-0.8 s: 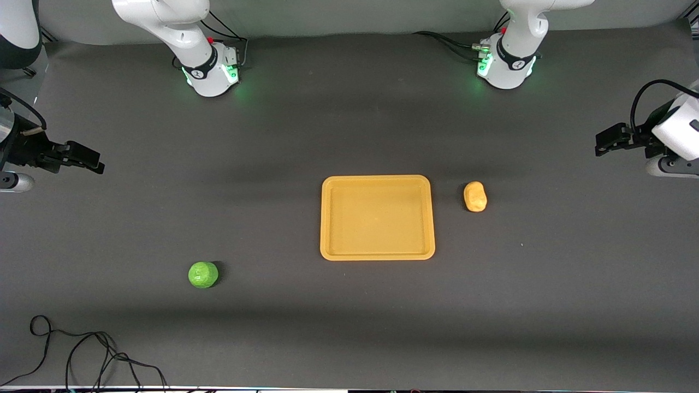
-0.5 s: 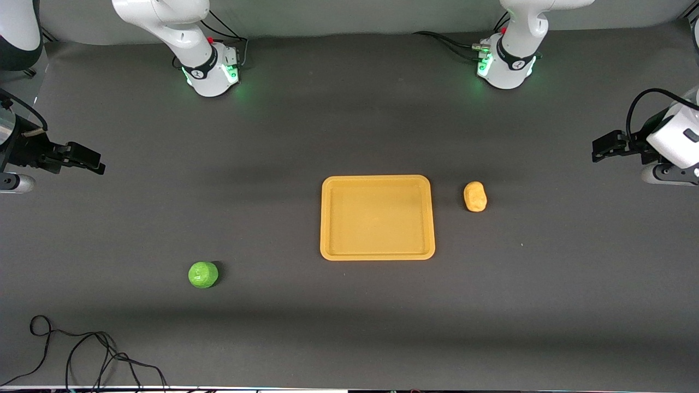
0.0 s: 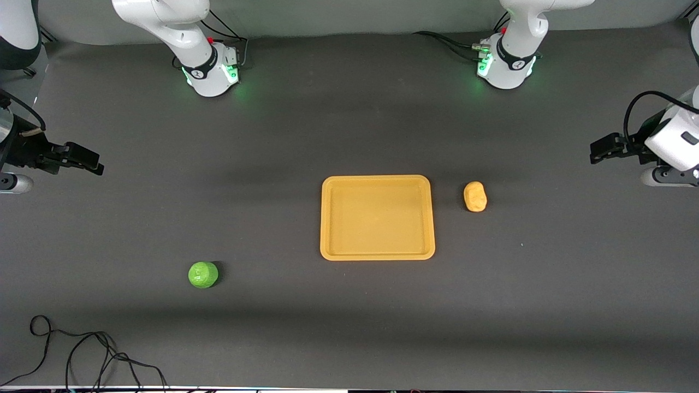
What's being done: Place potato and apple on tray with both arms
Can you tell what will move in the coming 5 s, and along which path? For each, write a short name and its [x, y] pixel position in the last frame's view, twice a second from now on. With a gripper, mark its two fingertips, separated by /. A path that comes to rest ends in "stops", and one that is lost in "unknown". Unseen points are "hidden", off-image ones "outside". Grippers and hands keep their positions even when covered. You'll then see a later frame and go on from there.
green apple: [203, 274] [203, 274] [203, 274] [203, 274] [203, 274] [203, 274] [202, 276] [200, 278] [214, 260] [242, 222] [270, 184]
yellow potato: [475, 196] [475, 196] [475, 196] [474, 197] [447, 201] [423, 206] [420, 209] [417, 211] stops
robot's left gripper: [594, 161]/[638, 161] [552, 180]/[591, 182] [480, 185]/[510, 188] [455, 197]/[479, 199] [454, 208]/[472, 208] [407, 203]/[424, 203] [405, 207]/[422, 207] [402, 209]/[431, 208] [431, 218]/[463, 217] [546, 176]/[588, 180] [593, 160]/[639, 166]
robot's right gripper: [60, 170]/[100, 171] [68, 175]/[109, 175] [88, 205]/[129, 202] [110, 253]/[150, 249] [129, 263]/[166, 260] [166, 276]/[198, 273] [184, 276]/[213, 274] [191, 277]/[213, 276] [174, 277]/[196, 275] [126, 218]/[154, 215] [230, 184]/[257, 183]

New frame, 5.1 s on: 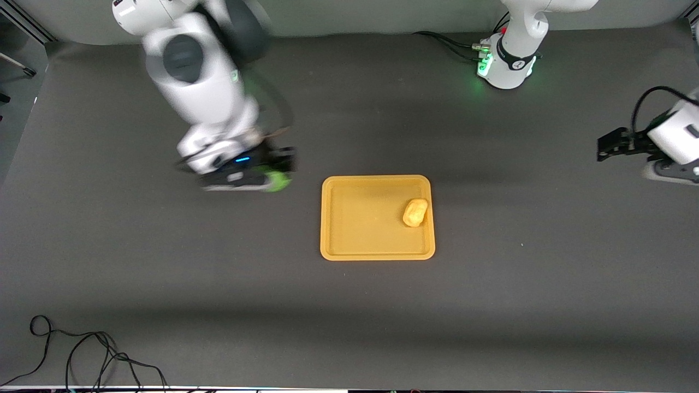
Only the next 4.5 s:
green apple: [274, 178] hidden hidden hidden [369, 221] stops
robot's left gripper: [600, 159]/[645, 164] [621, 158]/[668, 162] [622, 163]/[669, 167] [620, 164]/[667, 168] [615, 165]/[661, 169] [613, 172]/[659, 174] [612, 174]/[658, 175] [607, 170]/[653, 170] [609, 163]/[656, 163] [607, 163]/[654, 163]
robot's right gripper: [256, 177]/[282, 177] [354, 173]/[379, 177] [359, 211]/[380, 215] [357, 220]/[377, 223] [357, 220]/[381, 224] [339, 189]/[374, 198] [232, 177]/[274, 184] [95, 182]/[138, 184] [53, 178]/[94, 181] [53, 176]/[94, 179]

